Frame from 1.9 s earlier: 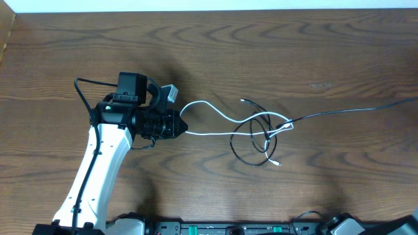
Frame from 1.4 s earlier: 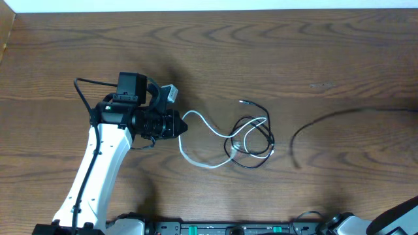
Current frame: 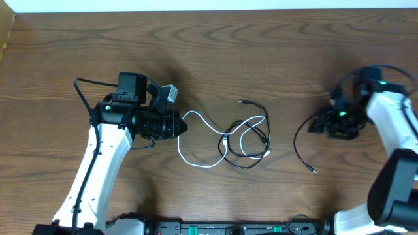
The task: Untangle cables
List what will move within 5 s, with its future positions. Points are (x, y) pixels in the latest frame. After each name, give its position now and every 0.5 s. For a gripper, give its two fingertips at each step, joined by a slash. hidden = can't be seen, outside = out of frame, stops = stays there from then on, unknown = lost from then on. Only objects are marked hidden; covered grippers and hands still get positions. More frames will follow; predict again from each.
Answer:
white cable: (222, 139) (222, 139) (222, 139) (222, 139) (222, 140) (222, 140) (222, 140) (222, 139) (222, 138) (225, 128) (222, 124)
long black cable: (359, 127) (359, 127) (361, 123) (366, 111) (371, 100) (405, 111) (411, 99) (393, 103) (375, 111) stops
robot's left gripper: (185, 127)/(186, 127) (185, 127)/(186, 127) (185, 127)/(186, 127) (185, 127)/(186, 127) (185, 129)/(186, 129) (185, 130)/(186, 129) (185, 130)/(186, 130) (185, 130)/(186, 130) (186, 126)/(187, 126) (196, 104)/(197, 104) (191, 94)/(193, 95)
robot's right gripper: (308, 131)/(325, 136) (294, 141)/(310, 139) (289, 149)/(301, 147) (295, 151)/(295, 151) (323, 90)/(323, 90) outside outside outside (337, 86)/(360, 94) (262, 108)/(283, 102) (240, 128)/(254, 110)

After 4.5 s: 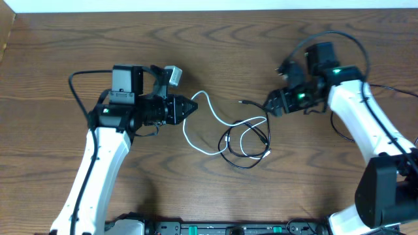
white cable: (225, 128) (222, 124) (219, 149) (220, 150) (221, 151) (219, 152) (213, 104) (256, 61) (317, 57) (377, 86) (397, 97)
coiled black cable: (246, 137) (246, 137) (246, 137) (246, 137) (246, 137) (244, 136) (235, 115) (233, 109) stops
robot's left gripper: (196, 104)/(197, 104) (191, 94)/(193, 95) (182, 99)/(184, 100) (178, 108)/(180, 108) (178, 116)/(180, 116) stops
robot's right gripper: (262, 108)/(283, 102) (240, 128)/(254, 110) (235, 130)/(246, 108) (241, 134)/(254, 123) (251, 134)/(269, 136) (243, 137)/(243, 137) (225, 57)/(225, 57) outside outside outside outside

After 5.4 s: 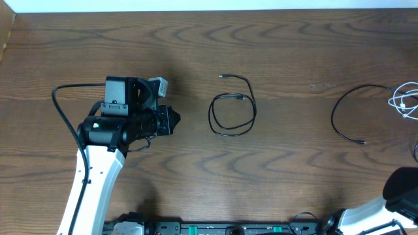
coiled black cable: (233, 108) (233, 108) (233, 108) (233, 110) (237, 108) (245, 83) stops
robot's left gripper: (177, 117)/(179, 117) (164, 120)/(168, 120) (161, 125)/(165, 125) stops
robot's right gripper: outside (307, 65)/(326, 66) (256, 91)/(271, 87) (243, 95)/(247, 94) (253, 89)/(253, 89) (267, 43)/(268, 42) (265, 61)/(278, 55) (264, 76)/(278, 77) (264, 83)/(277, 84) (257, 81)/(269, 83) (258, 83)/(270, 85)

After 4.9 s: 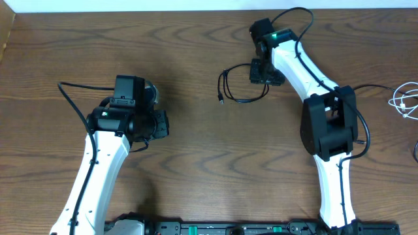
coiled black cable: (244, 84) (243, 86) (243, 90) (242, 93) (242, 93) (242, 93) (242, 95) (243, 100) (243, 105) (245, 108) (273, 114)
robot's right gripper: (258, 81)/(271, 83) (258, 92)/(264, 93) (267, 94)/(268, 94) (273, 72)/(278, 73) (250, 84)/(274, 86) (260, 100)/(271, 103) (262, 104)/(267, 106) (257, 108)/(259, 109) (268, 119)/(268, 119) (270, 121)/(270, 121) (301, 85)/(301, 85)

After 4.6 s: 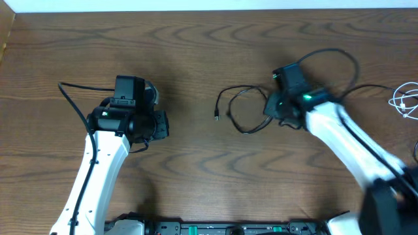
coiled black cable: (246, 108) (282, 116) (282, 116) (282, 116) (282, 116) (274, 114) (265, 113) (258, 116) (251, 118) (245, 112) (238, 114)
robot's right gripper: (275, 109)/(275, 109) (317, 73)/(317, 73) (333, 95)/(345, 100) (303, 124)/(316, 125) (305, 126)/(322, 130) (299, 122)/(313, 126) (284, 118)/(293, 120) (281, 120)/(281, 120) (278, 126)/(278, 126) (261, 104)/(261, 104) (261, 113)/(261, 113)

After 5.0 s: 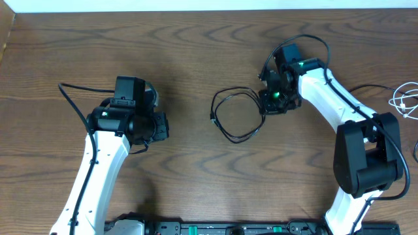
coiled black cable: (238, 114) (244, 118) (250, 121) (250, 121) (250, 121) (248, 120) (269, 113) (325, 100) (366, 102) (366, 107) (363, 108)
robot's left gripper: (160, 130)/(165, 130) (160, 130)/(165, 130) (160, 130)/(165, 130) (160, 130)/(165, 130) (160, 130)/(165, 130) (160, 131)/(165, 130) (160, 131)/(165, 130) (160, 131)/(165, 130) (160, 131)/(165, 130) (160, 126)/(166, 125) (166, 111)/(194, 110)
robot's right gripper: (261, 113)/(261, 113) (278, 124)/(278, 124) (286, 130)/(286, 130) (250, 104)/(261, 103) (215, 99)/(228, 101) (210, 98)/(210, 98) (233, 105)/(233, 105) (383, 63)/(383, 63) outside (380, 80)/(399, 95) (293, 88)/(323, 88)

